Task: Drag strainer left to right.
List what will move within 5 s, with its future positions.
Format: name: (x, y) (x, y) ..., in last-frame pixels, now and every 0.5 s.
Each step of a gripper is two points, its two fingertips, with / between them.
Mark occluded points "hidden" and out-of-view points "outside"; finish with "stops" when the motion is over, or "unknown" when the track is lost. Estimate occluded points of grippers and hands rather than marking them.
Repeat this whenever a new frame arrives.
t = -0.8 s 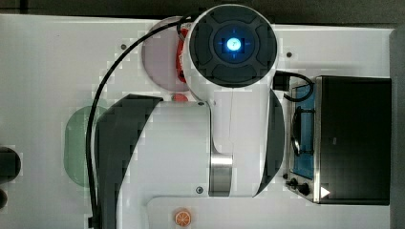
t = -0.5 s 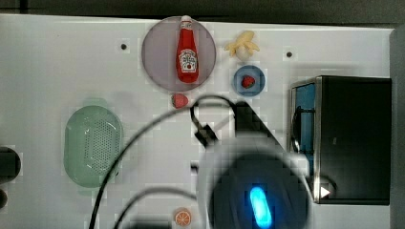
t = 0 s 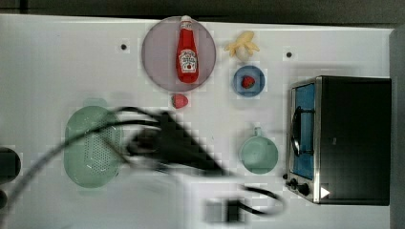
green oval strainer: (94, 146) (94, 146) (94, 146) (94, 146) (94, 146) (95, 146) (104, 145) (129, 141) (161, 140) (181, 139) (202, 138)
gripper: (189, 179)/(153, 142) (87, 179)/(62, 154) (66, 173)/(56, 143) (83, 154)/(81, 126) (109, 167)/(109, 142) (114, 157)/(114, 132) (125, 154)/(125, 128) (151, 150)/(153, 125) (181, 150)/(183, 125) (206, 147)/(207, 122) (226, 146)/(227, 120)

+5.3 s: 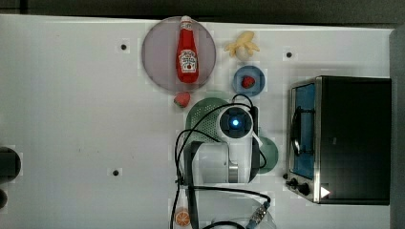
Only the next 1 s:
gripper: (231, 146)/(232, 121) (228, 151)/(226, 125) (225, 145)/(214, 112)

